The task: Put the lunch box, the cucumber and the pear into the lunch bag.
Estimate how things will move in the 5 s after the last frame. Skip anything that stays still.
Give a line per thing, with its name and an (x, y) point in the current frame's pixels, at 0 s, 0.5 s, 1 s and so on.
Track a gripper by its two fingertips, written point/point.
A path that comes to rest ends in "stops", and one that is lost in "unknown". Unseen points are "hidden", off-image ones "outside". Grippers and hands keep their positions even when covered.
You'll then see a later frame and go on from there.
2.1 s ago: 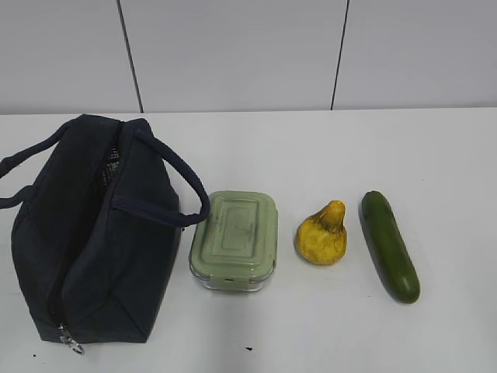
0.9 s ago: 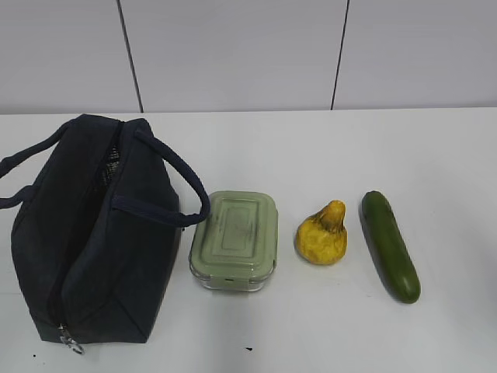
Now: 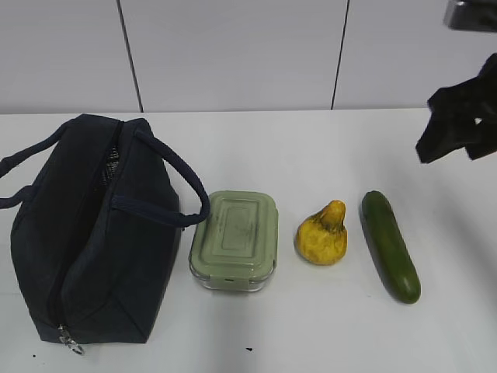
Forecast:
dark blue lunch bag: (95, 232) (95, 232) (95, 232) (95, 232) (95, 232) (95, 232) (95, 232) (95, 232) (95, 232) (95, 231) (109, 218)
green cucumber: (391, 246) (391, 246) (391, 246) (393, 246) (397, 235) (401, 197) (402, 141) (376, 106) (319, 111) (250, 132) (164, 128)
robot's left gripper: outside outside outside outside outside outside outside outside outside (31, 236)/(54, 232) (57, 225)/(57, 225)
robot's right gripper: (421, 157)/(463, 153) (376, 221)/(415, 217) (362, 223)/(399, 221) (365, 233)/(396, 232) (367, 223)/(392, 221) (368, 190)/(392, 188) (370, 125)/(397, 124) (338, 79)/(363, 86) (300, 81)/(325, 89) (213, 106)/(242, 113) (139, 78)/(167, 98)

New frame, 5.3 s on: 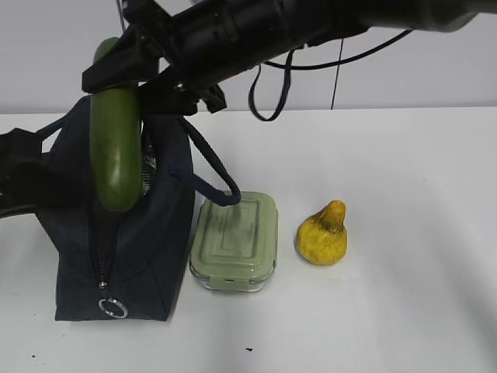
yellow pear: (322, 235) (322, 235) (322, 235) (322, 235) (322, 235) (322, 235) (322, 235) (322, 235) (322, 237) (300, 189) (272, 127)
green cucumber: (116, 126) (122, 159) (128, 193) hidden hidden hidden hidden hidden hidden hidden hidden
robot's left gripper: (76, 198)/(76, 198) (83, 203)/(83, 203) stops
robot's right gripper: (91, 82)/(119, 104) (101, 149)/(126, 164) (124, 166)/(151, 177) (113, 142)/(147, 158) (159, 101)/(185, 112) (260, 80)/(288, 76) (314, 126)/(344, 118) (321, 205)/(349, 195) (320, 228)/(345, 218) (320, 215)/(334, 210) (288, 123)/(302, 120)

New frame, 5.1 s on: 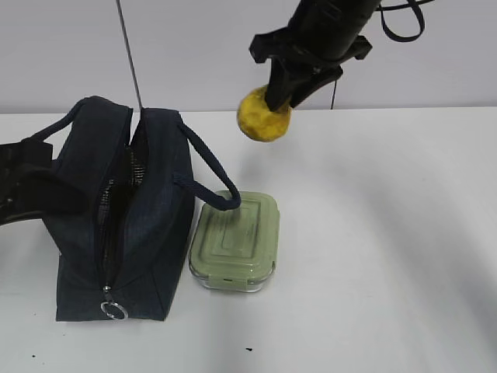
yellow pear: (266, 112) (202, 134) (139, 157) (135, 166) (136, 176) stops
robot's right gripper: (270, 104)/(285, 102) (167, 83)/(183, 87) (145, 148)/(160, 149) (126, 130)/(155, 134) (140, 123)/(172, 125) (242, 128)/(267, 112) (316, 105)/(345, 99) (311, 162)/(336, 166) (275, 218)/(294, 229) (276, 224)/(296, 233) (275, 223)/(295, 232)

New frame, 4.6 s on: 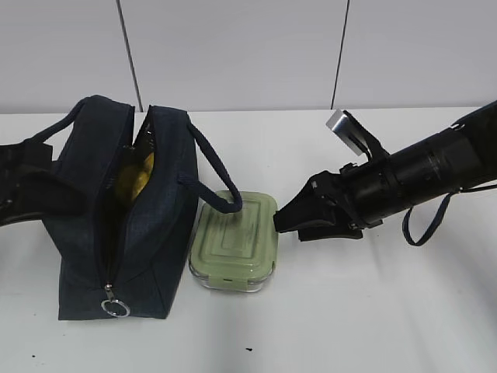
green lunch box: (234, 241) (234, 241) (234, 241) (233, 241) (231, 241) (242, 235) (270, 218) (284, 187) (248, 149) (186, 112) (143, 96)
robot's right gripper: (276, 224)/(295, 233) (274, 223)/(296, 233) (264, 230)/(290, 249) (253, 230)/(274, 248) (245, 234)/(263, 246) (254, 229)/(268, 241) (287, 207)/(298, 222) (306, 185)/(315, 199) (309, 125)/(317, 141) (262, 85)/(272, 102) (153, 80)/(171, 96)

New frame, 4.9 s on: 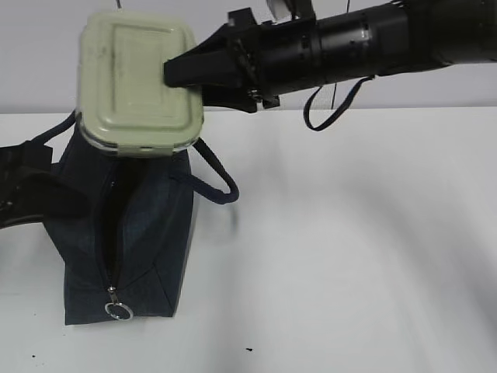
dark blue lunch bag: (122, 212) (126, 212) (129, 212) (127, 213) (122, 213) (121, 213) (133, 209) (174, 195) (223, 193) (250, 199) (251, 202)
green lunch box: (140, 84) (153, 135) (149, 183) (133, 209) (128, 220) (127, 220) (138, 217) (177, 208) (220, 205) (246, 211) (251, 215)
yellow pear: hidden hidden hidden hidden (141, 181) (139, 181) (149, 177) (189, 166) (234, 163) (262, 169) hidden
robot's left gripper: (85, 209)/(85, 209) (84, 208)/(85, 208) (84, 208)/(84, 208) (84, 207)/(84, 207) (84, 207)/(84, 207) (83, 205)/(83, 205) (83, 204)/(83, 204) (105, 187)/(105, 187) (191, 177)/(191, 177) (208, 196)/(208, 196) (210, 203)/(216, 199)
robot's right gripper: (172, 73)/(187, 90) (164, 127)/(184, 136) (161, 169)/(182, 173) (116, 172)/(147, 175) (127, 115)/(161, 118) (170, 154)/(205, 152) (168, 173)/(178, 174) (194, 153)/(194, 153) (285, 125)/(285, 125) (298, 150)/(298, 150) (289, 165)/(294, 164)

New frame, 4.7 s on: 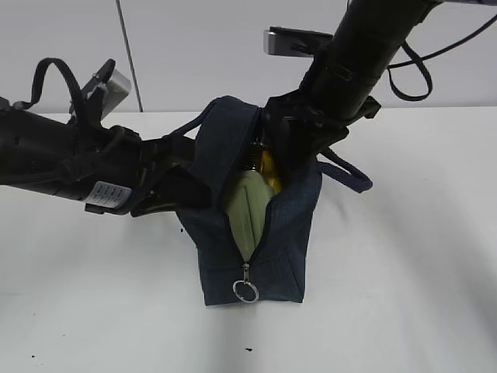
robot's left gripper: (211, 199)/(211, 199) (203, 209)/(221, 200) (203, 216)/(225, 206) (201, 219)/(223, 211) (205, 225)/(222, 219) (209, 230)/(224, 227) (210, 221)/(221, 219) (215, 217)/(216, 217) stops
robot's right gripper: (292, 162)/(292, 162) (277, 165)/(296, 163) (263, 164)/(295, 162) (279, 132)/(311, 127) (356, 77)/(394, 66) (373, 206)/(400, 185) (315, 303)/(333, 271) (299, 268)/(320, 247) (298, 314)/(311, 279) outside/(291, 341) (261, 360)/(270, 335)

